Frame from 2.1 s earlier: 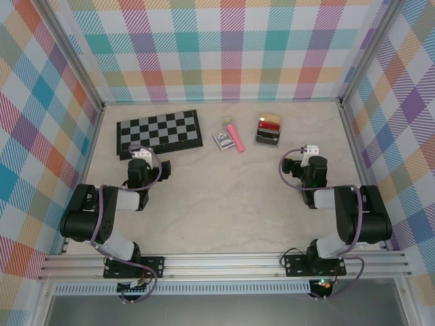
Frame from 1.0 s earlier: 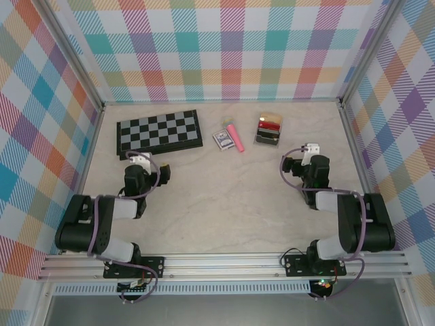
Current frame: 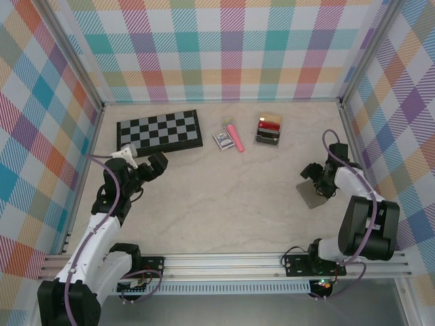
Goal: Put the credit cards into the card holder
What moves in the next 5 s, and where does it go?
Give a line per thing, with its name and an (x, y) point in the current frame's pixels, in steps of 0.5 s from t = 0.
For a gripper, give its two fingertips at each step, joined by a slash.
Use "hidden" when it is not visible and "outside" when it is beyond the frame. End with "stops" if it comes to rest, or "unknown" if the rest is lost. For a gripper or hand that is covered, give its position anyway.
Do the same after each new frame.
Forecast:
grey card holder wallet: (312, 194) (291, 195) (251, 200) (250, 202) (239, 210) stops
robot's left gripper: (146, 164)/(163, 155) (161, 170)/(177, 162) (191, 187)/(208, 182) (206, 197)/(221, 192) (214, 198)/(227, 192) (223, 210)/(234, 204) (227, 208)/(236, 203) (231, 203)/(234, 202) (233, 201)/(233, 201) (231, 203)/(231, 203) (229, 202)/(229, 202)
robot's right gripper: (305, 176)/(320, 190) (282, 180)/(295, 193) (255, 178)/(268, 186) (255, 196)/(264, 200) (246, 209)/(255, 212) (246, 206)/(250, 207) (248, 214)/(251, 215) (249, 213)/(253, 214) (242, 201)/(250, 202) (243, 204)/(248, 204) (259, 207)/(263, 206)

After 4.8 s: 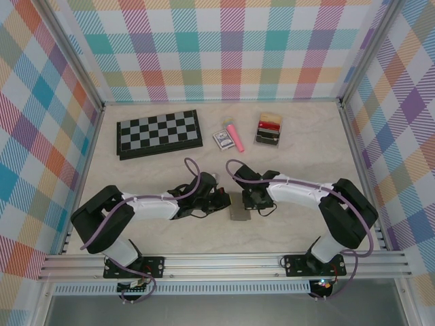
clear box of credit cards: (268, 130) (268, 130) (268, 130) (268, 130) (268, 130) (268, 130) (268, 130) (268, 130) (268, 130) (262, 135) (259, 140)
orange credit card: (271, 119) (271, 119) (271, 119) (271, 119) (271, 119) (271, 119) (271, 119) (271, 119) (271, 119) (267, 125) (266, 132)
robot's left gripper: (230, 201)/(230, 201) (228, 202)/(228, 202) (226, 203)/(227, 203) (226, 204)/(226, 204) (226, 204)/(226, 204) (216, 202)/(222, 201) (214, 176)/(226, 173) (213, 169)/(229, 165) stops
robot's right gripper: (253, 204)/(256, 204) (260, 208)/(265, 207) (258, 205)/(265, 205) (248, 203)/(257, 202) (253, 206)/(260, 206) (255, 204)/(265, 204) (276, 138)/(292, 148) (274, 105)/(289, 115) (271, 108)/(284, 118) (264, 118)/(273, 125) (262, 125)/(274, 132)

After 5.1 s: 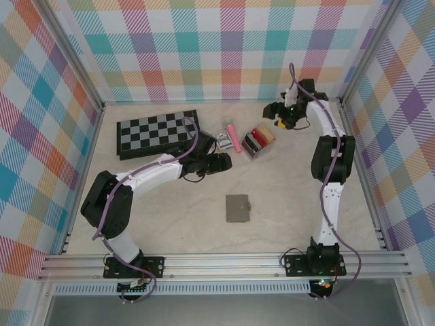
clear box of credit cards: (258, 141) (259, 142) (259, 142) (259, 148) (259, 156) (258, 164) (255, 166) (252, 168) stops
orange credit card: (266, 133) (267, 134) (267, 134) (267, 141) (268, 149) (268, 158) (265, 160) (263, 163) stops
robot's left gripper: (212, 168)/(228, 164) (220, 162)/(235, 156) (241, 149)/(253, 142) (246, 146)/(257, 138) (250, 150)/(261, 142) (244, 169)/(256, 162) (234, 172)/(247, 165) (224, 170)/(236, 164) (229, 172)/(236, 167) (232, 173)/(238, 169) (232, 172)/(238, 169)
robot's right gripper: (263, 118)/(274, 124) (253, 120)/(263, 127) (252, 128)/(260, 136) (252, 126)/(261, 134) (256, 130)/(264, 137) (257, 145)/(265, 153) (252, 154)/(261, 163) (260, 149)/(273, 152) (260, 156)/(274, 157) (260, 159)/(275, 159) (259, 167)/(274, 165)

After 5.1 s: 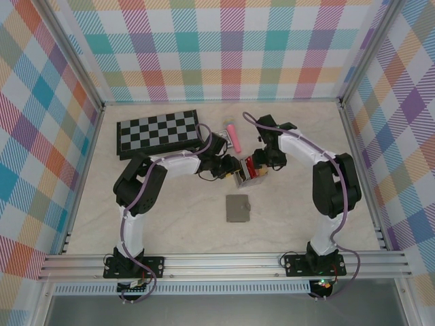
orange credit card: (261, 165) (261, 165) (262, 164) (261, 164) (260, 162) (256, 154) (252, 147) (252, 145) (252, 148) (250, 171) (249, 193)
robot's left gripper: (232, 172)/(238, 169) (233, 172)/(238, 169) (233, 172)/(238, 169) (233, 172)/(238, 169) (232, 173)/(239, 169) (230, 158)/(241, 151) (245, 150)/(249, 144) (246, 142)/(246, 142) (246, 144)/(246, 144) (235, 155)/(241, 149) (210, 179)/(222, 173)
robot's right gripper: (260, 166)/(275, 165) (262, 163)/(276, 161) (263, 162)/(270, 161) (264, 159)/(269, 159) (263, 155)/(263, 155) (261, 154)/(261, 154) (255, 147)/(255, 147) (258, 145)/(259, 147) (257, 144)/(258, 146) (259, 152)/(260, 152) (247, 198)/(248, 198)

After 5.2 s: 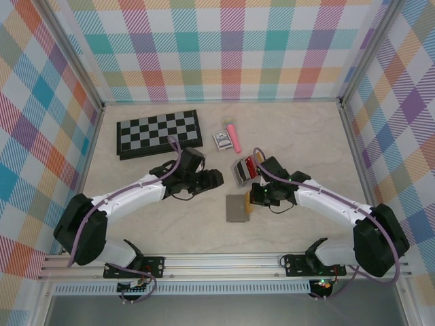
orange credit card: (248, 202) (254, 204) (261, 207) (265, 208) (265, 208) (265, 208) (265, 208) (264, 206) (260, 202) (257, 199) (255, 197)
robot's left gripper: (208, 186)/(221, 182) (218, 193)/(234, 192) (230, 198)/(249, 201) (231, 198)/(252, 202) (229, 200)/(252, 205) (228, 198)/(250, 203) (222, 196)/(238, 199) (217, 204)/(217, 204) (223, 200)/(223, 200) stops
robot's right gripper: (252, 200)/(252, 200) (262, 201)/(262, 201) (267, 203)/(267, 203) (269, 207)/(269, 207) (270, 207)/(270, 207) (271, 207)/(271, 207) (271, 207)/(271, 207) (268, 205)/(269, 205) (264, 193)/(264, 193) (259, 193)/(259, 193) (258, 198)/(258, 198)

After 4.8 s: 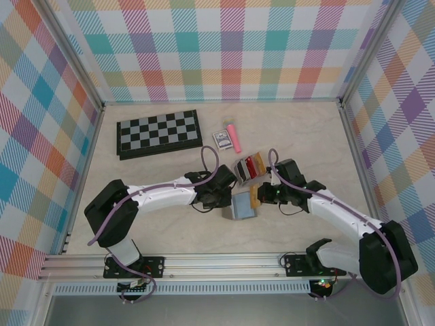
grey card holder wallet: (239, 206) (240, 206) (240, 206) (241, 206) (241, 206) (237, 207) (235, 207) stops
orange credit card: (255, 196) (255, 198) (256, 201) (252, 200) (246, 198) (240, 204) (238, 203) (237, 202) (236, 202) (235, 206) (235, 207)
robot's left gripper: (223, 201)/(223, 201) (223, 202)/(223, 202) (223, 202)/(223, 202) (224, 203)/(224, 203) (225, 203)/(225, 203) (212, 203)/(223, 202) (202, 202)/(220, 198) (214, 205)/(214, 205) stops
robot's right gripper: (258, 195)/(258, 195) (257, 198)/(257, 198) (259, 199)/(259, 199) (255, 198)/(255, 198) (246, 197)/(247, 197) (243, 202)/(243, 203) (241, 203)/(241, 204) (240, 202)/(240, 202) (239, 202)/(239, 202) (238, 205)/(238, 206) (239, 206)/(239, 206)

